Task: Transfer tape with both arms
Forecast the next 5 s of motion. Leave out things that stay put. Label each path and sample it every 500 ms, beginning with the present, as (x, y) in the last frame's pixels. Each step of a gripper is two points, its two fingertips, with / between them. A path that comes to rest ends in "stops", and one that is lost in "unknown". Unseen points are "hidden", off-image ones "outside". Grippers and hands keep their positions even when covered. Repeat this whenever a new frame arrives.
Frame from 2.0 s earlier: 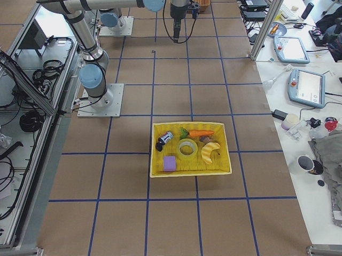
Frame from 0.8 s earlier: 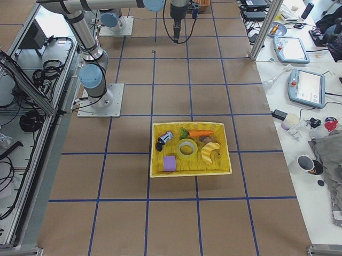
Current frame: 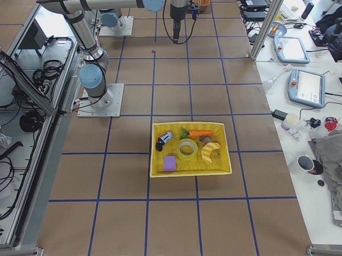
robot's right gripper: (176, 33)/(175, 43) (176, 33)/(175, 43) (176, 33)/(175, 43) (177, 33)/(176, 44) (180, 35)/(179, 46) (188, 58)/(187, 71) (201, 107)/(196, 121) (202, 126)/(197, 139) (197, 134)/(191, 146) (195, 138)/(190, 149) (194, 142)/(192, 144)

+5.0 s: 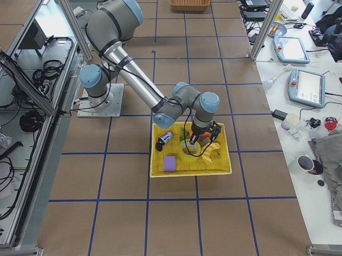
yellow tape roll: (190, 150) (193, 120) (196, 89) (196, 72) (196, 56) (193, 56) stops
robot's left gripper: outside outside outside outside outside outside outside outside (193, 12)/(195, 18) (195, 37)/(197, 44) (191, 48)/(193, 55)
robot's right gripper: (194, 141)/(192, 144) (195, 124)/(193, 127) (201, 81)/(199, 83) (204, 55)/(202, 56) (201, 51)/(199, 52) (197, 51)/(195, 52) (199, 44)/(194, 49) (203, 34)/(198, 43) (188, 31)/(188, 42) (181, 36)/(181, 47) (181, 39)/(182, 50)

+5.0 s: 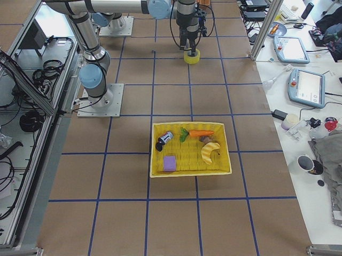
yellow tape roll: (192, 56) (192, 55) (198, 31) (197, 8) (194, 1) (191, 1) hidden hidden hidden hidden hidden
robot's left gripper: (191, 48)/(193, 55) (191, 51)/(191, 53) (196, 29)/(197, 30) (198, 1)/(198, 3) outside outside outside outside outside/(196, 1) outside outside

